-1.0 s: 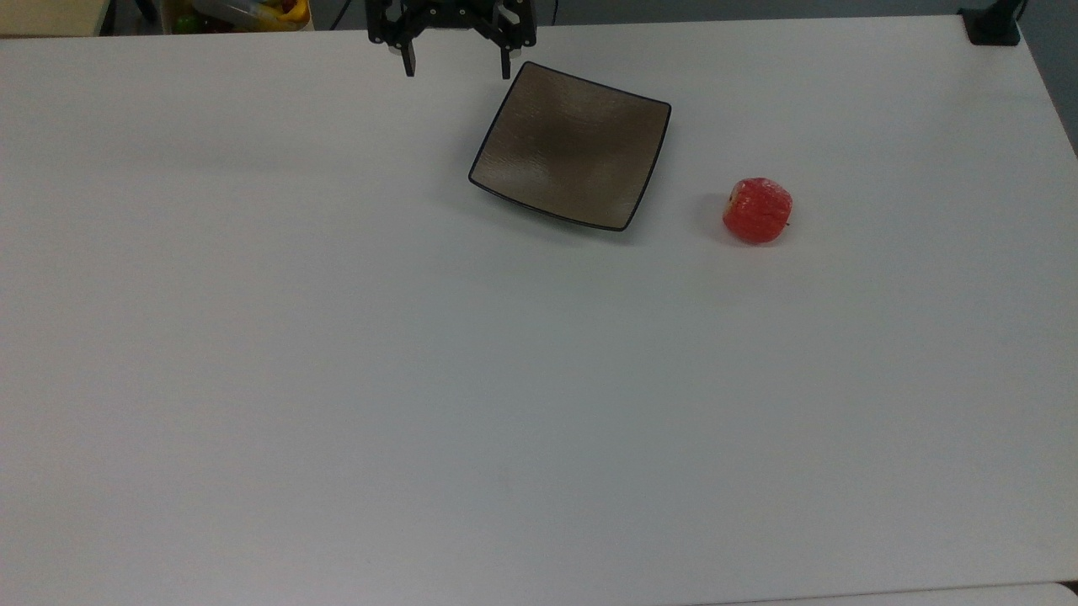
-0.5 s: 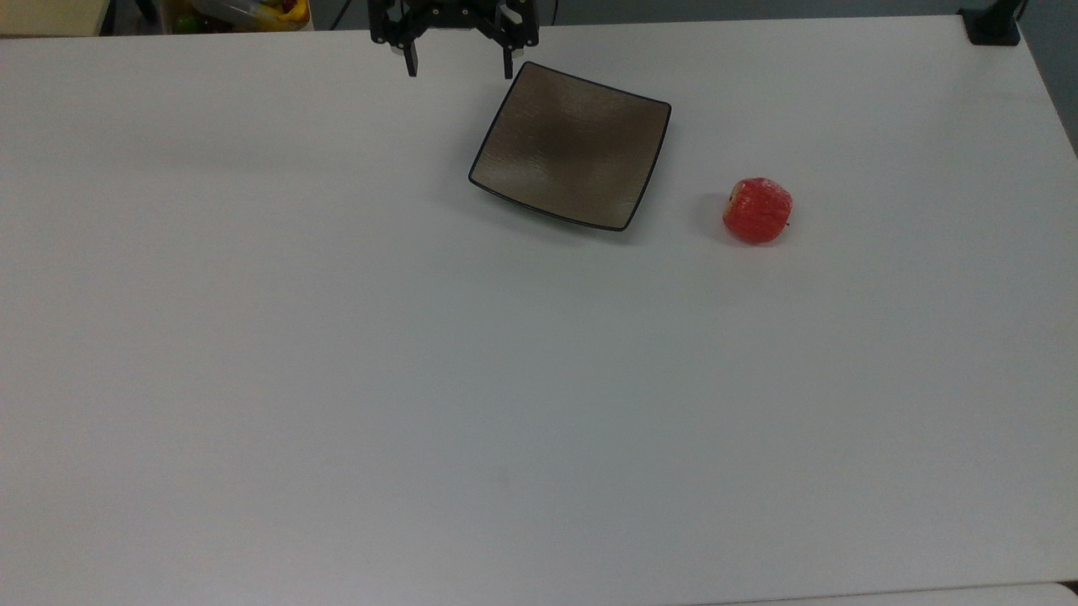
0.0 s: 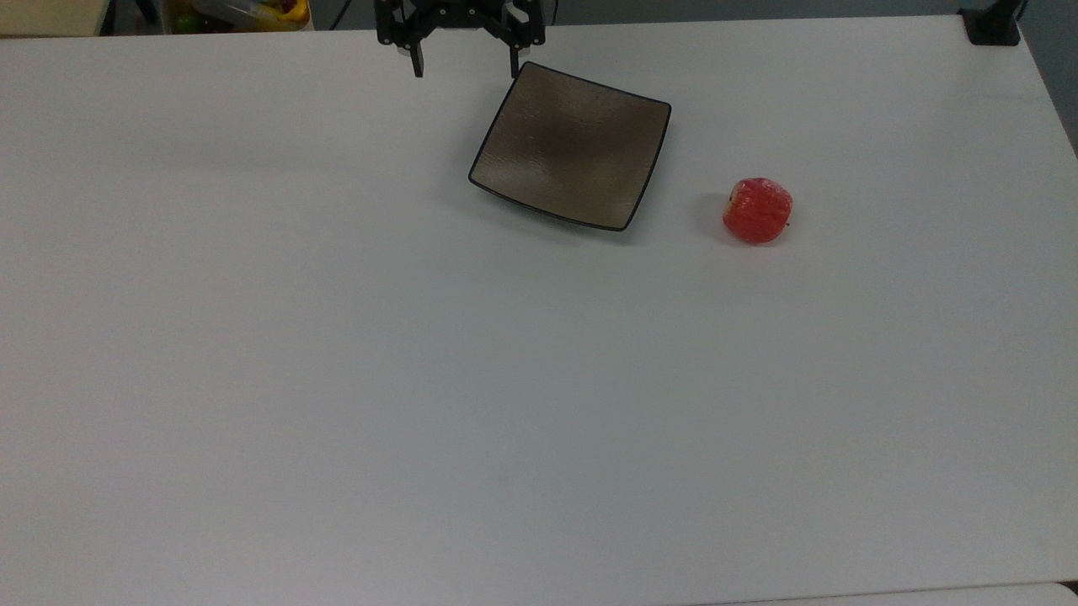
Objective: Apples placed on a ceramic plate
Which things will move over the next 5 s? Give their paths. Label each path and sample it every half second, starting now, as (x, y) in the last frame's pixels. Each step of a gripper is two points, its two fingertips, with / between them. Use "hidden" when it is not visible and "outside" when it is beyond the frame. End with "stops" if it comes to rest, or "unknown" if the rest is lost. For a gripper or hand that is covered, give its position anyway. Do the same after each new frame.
gripper: (424, 70)/(511, 70) (517, 101)/(601, 85) (605, 125)/(667, 83) (668, 153)/(703, 106) (708, 182)/(725, 130) (737, 193)/(748, 140) (760, 208)/(768, 156) (757, 224)/(763, 173) (750, 229)/(755, 185) (750, 228)/(754, 192) (757, 219)/(763, 184)

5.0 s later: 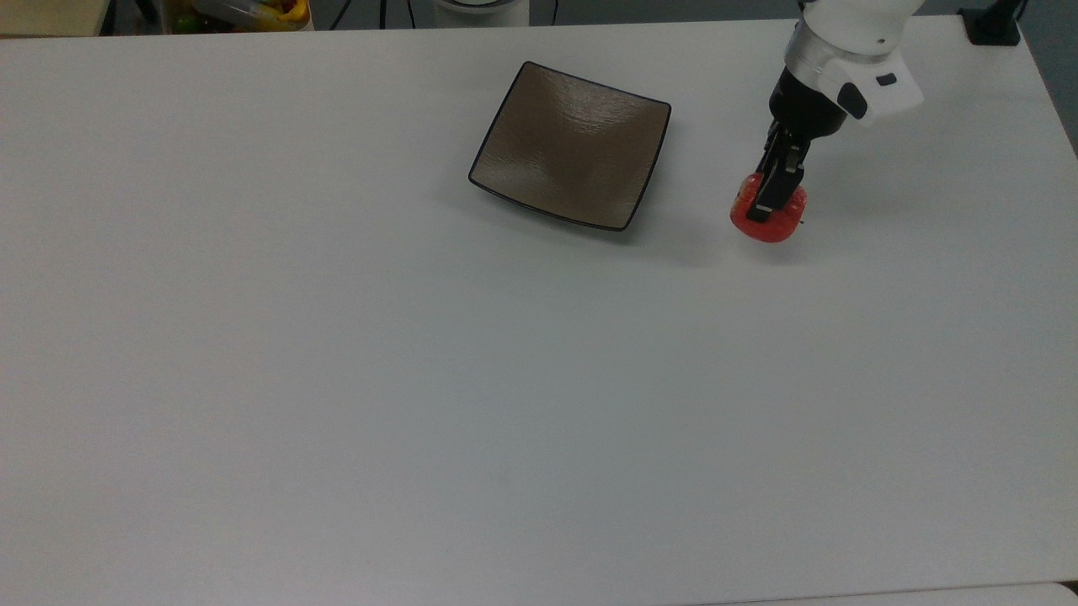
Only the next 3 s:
red apple: (768, 207) (747, 166) (644, 134) (599, 135) (573, 139) stops
gripper: (757, 217)/(763, 182) (730, 169)/(741, 137) (628, 135)/(645, 104) (586, 146)/(600, 111) (583, 152)/(603, 102) (574, 133)/(630, 104) (455, 129)/(538, 132)

